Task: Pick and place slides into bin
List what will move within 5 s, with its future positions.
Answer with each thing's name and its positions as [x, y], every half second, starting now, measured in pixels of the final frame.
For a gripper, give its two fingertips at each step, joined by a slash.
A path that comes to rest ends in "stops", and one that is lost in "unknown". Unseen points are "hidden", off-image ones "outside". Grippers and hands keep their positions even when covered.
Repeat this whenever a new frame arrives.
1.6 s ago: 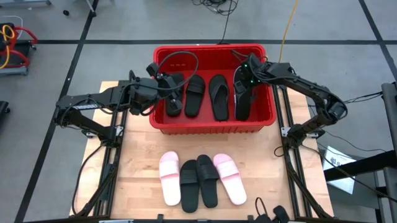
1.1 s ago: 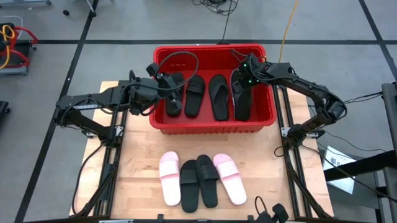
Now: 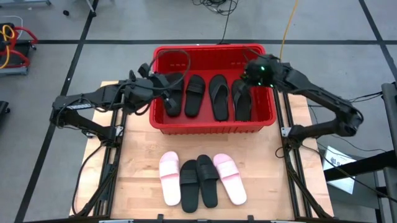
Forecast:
robot's left gripper: [171, 74]/[176, 81] [155, 110]/[158, 116] [152, 147]/[153, 153] [156, 161]/[155, 166] [161, 163]/[160, 167] [161, 161]/[161, 165] [161, 164]/[161, 168] [161, 169]/[160, 173] [162, 170]/[162, 171] [163, 170]/[163, 170] [157, 171]/[157, 171]
robot's right gripper: [239, 75]/[240, 75] [238, 86]/[238, 86] [237, 90]/[237, 90] [237, 90]/[237, 90] [235, 99]/[235, 99] stops

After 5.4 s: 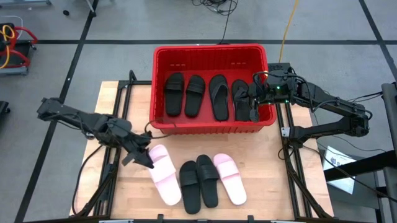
pink slide: [164, 175] [165, 140] [174, 109] [176, 93] [172, 96] [172, 95] [172, 93] stops
robot's left gripper: [153, 168]/[153, 168] [152, 140]/[152, 140] [163, 113]/[163, 113] [166, 93]/[166, 93] [166, 98]/[166, 98] [166, 94]/[166, 94] [167, 89]/[167, 89] [169, 85]/[169, 85] [168, 82]/[168, 85] [167, 79]/[166, 84] [167, 79]/[166, 84]

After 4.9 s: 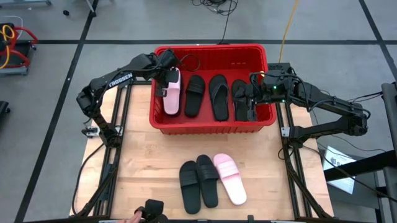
pink slide: [230, 179] [230, 179] [230, 179] [230, 179] [230, 179] [230, 179] [230, 179] [229, 178] [227, 170] [223, 163] [221, 162]
robot's left gripper: [167, 79]/[166, 84] [163, 75]/[164, 80] [153, 73]/[155, 79] [149, 75]/[151, 81] [151, 78]/[153, 84] stops
robot's right gripper: [232, 99]/[232, 99] [235, 107]/[235, 107] [246, 147]/[246, 147] [252, 164]/[252, 164] [245, 169]/[245, 168] [233, 176]/[230, 169] [228, 178]/[225, 171] [229, 173]/[226, 167] [225, 165]/[224, 162] [222, 158]/[222, 158] [219, 157]/[219, 157]

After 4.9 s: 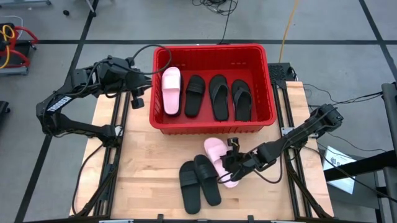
pink slide: [221, 162] [217, 162] [210, 153] [203, 136] [198, 104] [194, 78] [192, 81] [194, 88] [194, 89] stops
robot's right gripper: [220, 158]/[220, 157] [216, 155]/[216, 155] [209, 147]/[209, 147] [204, 130]/[204, 130] [205, 82]/[205, 82] [197, 67]/[197, 67] [194, 73]/[194, 73] [194, 81]/[194, 81] [193, 84]/[193, 84] [192, 88]/[192, 88] [192, 90]/[192, 88]

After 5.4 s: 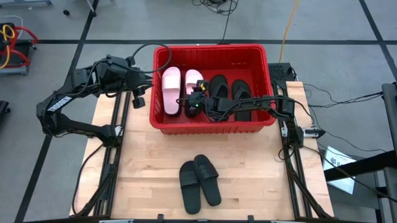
robot's left gripper: [152, 79]/[153, 85] [152, 79]/[153, 85] [152, 79]/[153, 85] [152, 79]/[153, 85] [152, 79]/[153, 85] [152, 79]/[153, 85] [153, 82]/[155, 88] [156, 89]/[157, 96] [159, 105]/[158, 111] [158, 113]/[158, 120] [158, 114]/[158, 120]
robot's right gripper: [191, 91]/[193, 87] [189, 105]/[190, 99] [188, 111]/[189, 105] [186, 110]/[187, 103] [189, 93]/[191, 86] [196, 83]/[198, 76] [218, 109]/[218, 100] [228, 164]/[226, 155] [225, 183]/[223, 175] [219, 182]/[216, 175] [217, 184]/[215, 176]

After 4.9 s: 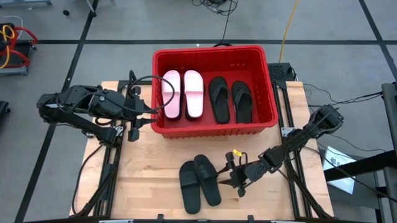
black slide: [208, 180] [208, 180] [208, 178] [209, 174] [209, 175] [219, 157] [234, 101] [238, 100] [242, 99] [246, 98] [246, 98]
robot's left gripper: [158, 114]/[158, 121] [158, 114]/[158, 120] [158, 114]/[158, 120] [158, 114]/[158, 120] [158, 114]/[158, 120] [158, 114]/[158, 120] [158, 111]/[158, 118] [164, 107]/[164, 114] [168, 102]/[168, 109] [169, 98]/[170, 104] [170, 97]/[171, 104]
robot's right gripper: [218, 183]/[216, 175] [213, 181]/[211, 174] [210, 174]/[210, 167] [209, 164]/[209, 163] [210, 167]/[210, 167] [222, 151]/[222, 151] [245, 83]/[245, 83] [244, 70]/[244, 70] [247, 82]/[247, 82] [246, 87]/[247, 87] [246, 87]/[246, 87]

